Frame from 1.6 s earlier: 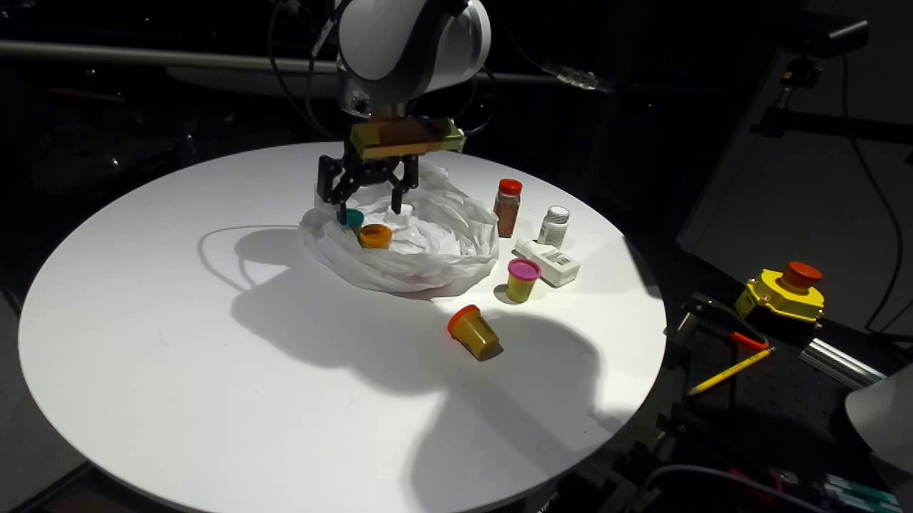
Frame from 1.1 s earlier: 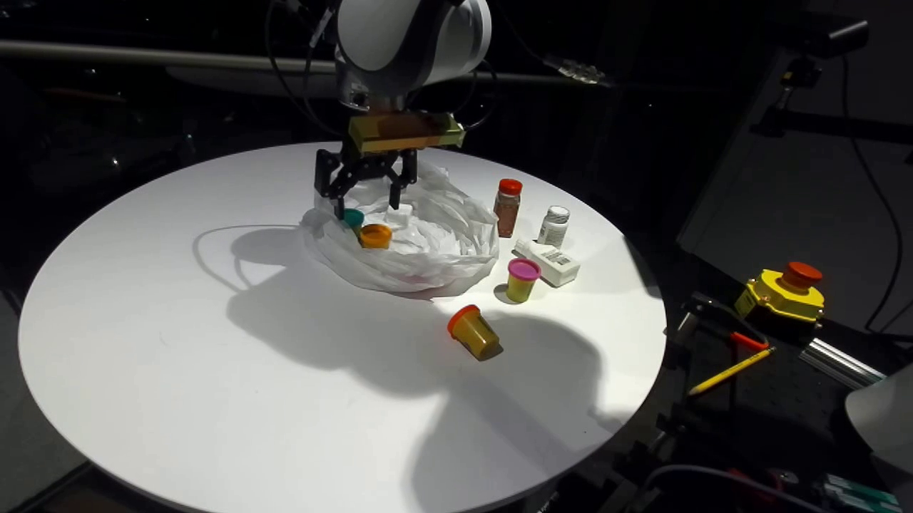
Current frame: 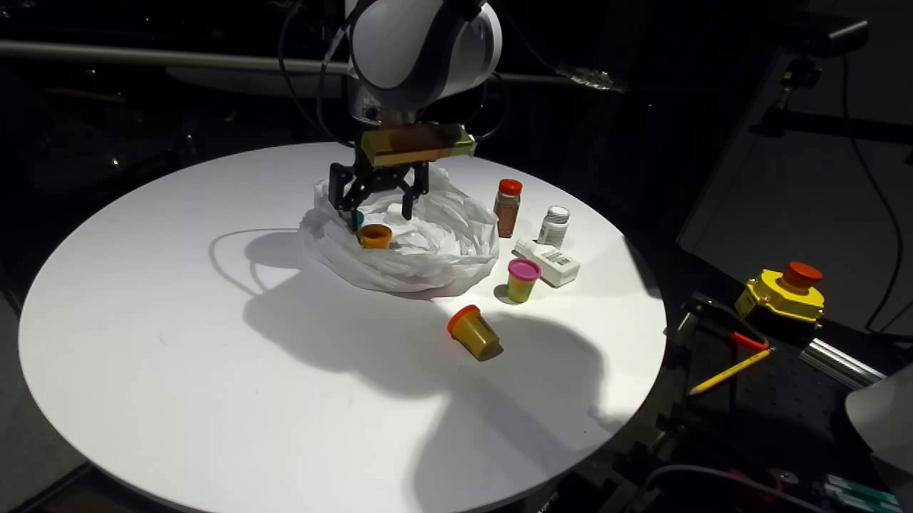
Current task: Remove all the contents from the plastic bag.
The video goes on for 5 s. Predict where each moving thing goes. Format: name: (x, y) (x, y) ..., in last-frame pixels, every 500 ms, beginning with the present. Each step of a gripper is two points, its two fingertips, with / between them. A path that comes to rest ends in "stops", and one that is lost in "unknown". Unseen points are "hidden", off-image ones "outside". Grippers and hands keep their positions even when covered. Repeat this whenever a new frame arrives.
orange-lidded dough tub: (375, 242) (375, 242) (375, 242) (376, 242) (379, 242) (392, 230) (398, 209) (381, 265) (367, 288) stops
gripper: (405, 217)/(356, 228) (414, 229)/(365, 240) (408, 224)/(358, 235) (403, 230)/(353, 241) (393, 241)/(366, 247) (403, 230)/(376, 236) (412, 205)/(381, 214) (393, 260)/(365, 275) (377, 268)/(335, 291) (372, 216)/(313, 237) (419, 197)/(368, 209)

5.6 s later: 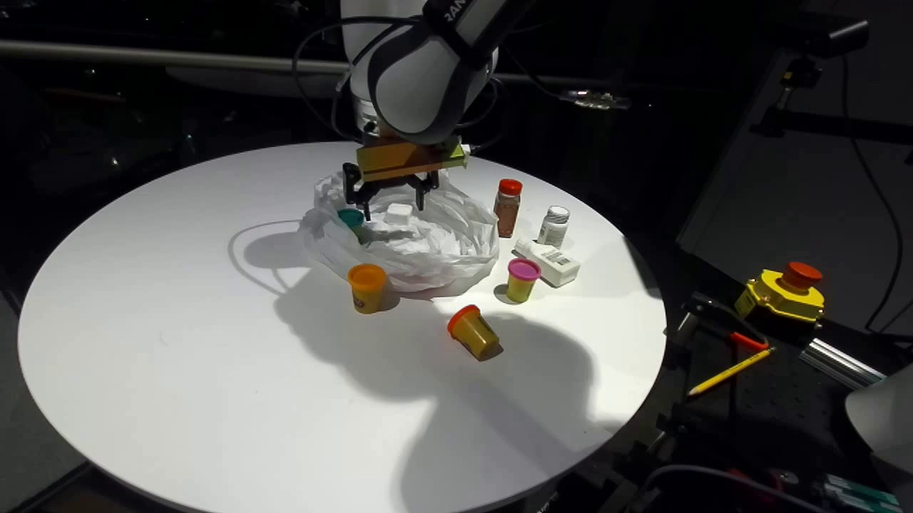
teal-lidded dough tub: (351, 227) (347, 227) (343, 227) (340, 228) (339, 228) (338, 228) (334, 228) (342, 215) (354, 197) (370, 200) (381, 225)
gripper: (417, 207)/(370, 217) (409, 216)/(360, 232) (402, 215)/(352, 231) (367, 213)/(317, 227) (359, 219)/(310, 232) (360, 208)/(311, 218) (351, 229)/(303, 238) (353, 234)/(328, 237) (371, 200)/(344, 203) (385, 212)/(358, 214) (392, 232)/(365, 234)

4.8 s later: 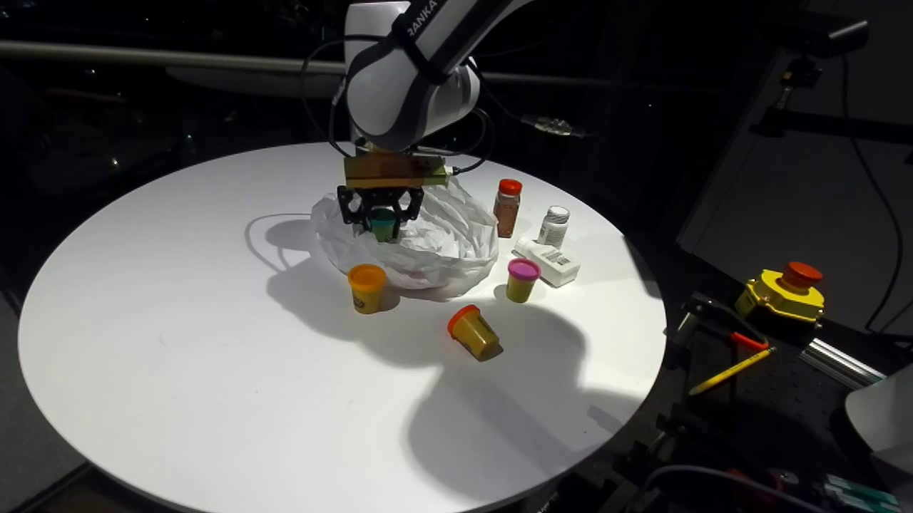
teal-lidded dough tub: (382, 225) (378, 224) (378, 224) (378, 224) (378, 224) (378, 224) (373, 222) (348, 211) (322, 200) (301, 208) (286, 254)
gripper: (394, 236)/(370, 238) (392, 227)/(349, 230) (399, 226)/(349, 229) (412, 212)/(363, 213) (412, 213)/(363, 213) (403, 213)/(353, 212) (391, 228)/(363, 227) (396, 220)/(369, 219) (361, 180)/(326, 181) (317, 216)/(279, 220) (305, 260)/(268, 266)

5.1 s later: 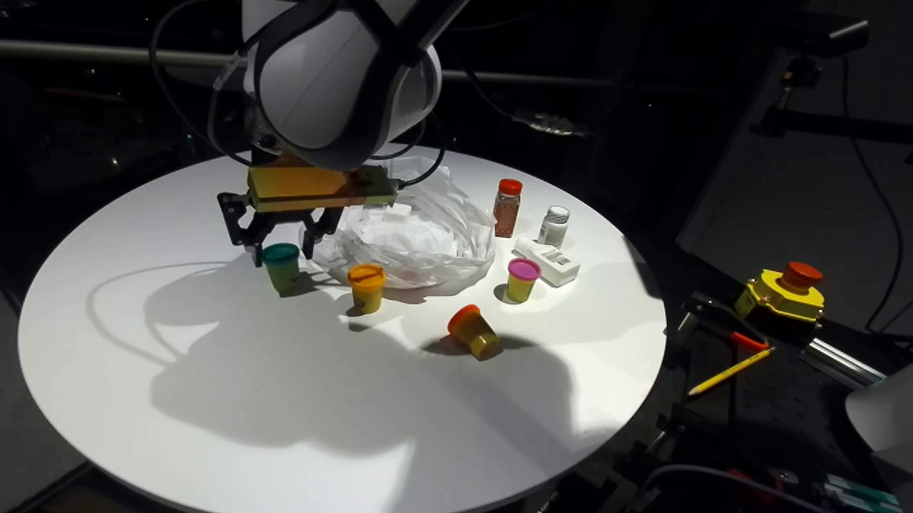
small white charger block: (398, 214) (398, 214) (398, 214) (398, 214) (398, 214) (398, 215) (398, 215) (397, 214) (384, 204) (355, 233) (319, 290)
gripper: (305, 255)/(260, 262) (337, 204)/(276, 213) (406, 184)/(365, 206) (412, 190)/(385, 218) (415, 193)/(392, 219) (411, 200)/(388, 222) (406, 208)/(387, 224) (402, 210)/(388, 222) (391, 194)/(374, 207) (356, 209)/(335, 228) (323, 280)/(299, 304)

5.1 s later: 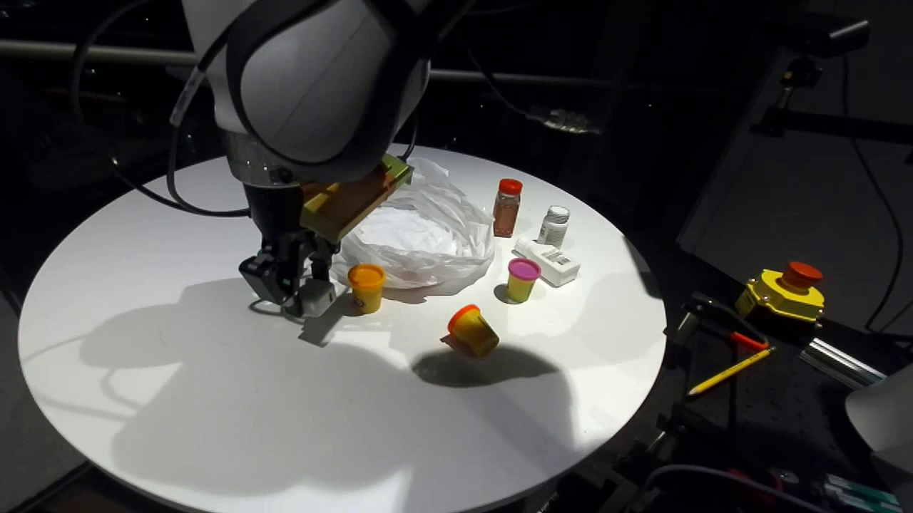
small white charger block: (314, 298) (303, 314) stops
red ball: hidden hidden hidden hidden hidden (417, 268) (419, 269) (419, 269) (421, 269) (425, 267) (430, 231)
gripper: (320, 287)/(297, 312) (316, 272)/(278, 307) (383, 203)/(342, 228) (423, 224)/(384, 243) (430, 243)/(390, 264) (429, 251)/(388, 277) (441, 254)/(397, 276) (437, 253)/(393, 273) (438, 265)/(396, 284) (437, 271)/(409, 282) (440, 239)/(414, 248)

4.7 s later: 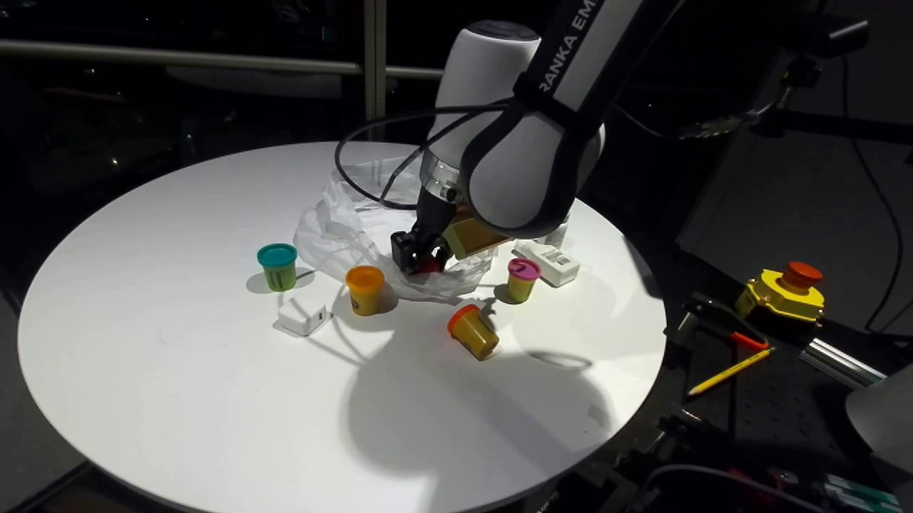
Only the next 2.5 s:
red ball: (427, 266) (426, 229) (410, 249) (394, 296) (393, 325) (401, 318)
gripper: (435, 270)/(411, 280) (444, 195)/(416, 202) (427, 203)/(396, 217) (410, 306)/(379, 324) (411, 313)/(373, 337) (451, 187)/(400, 221)

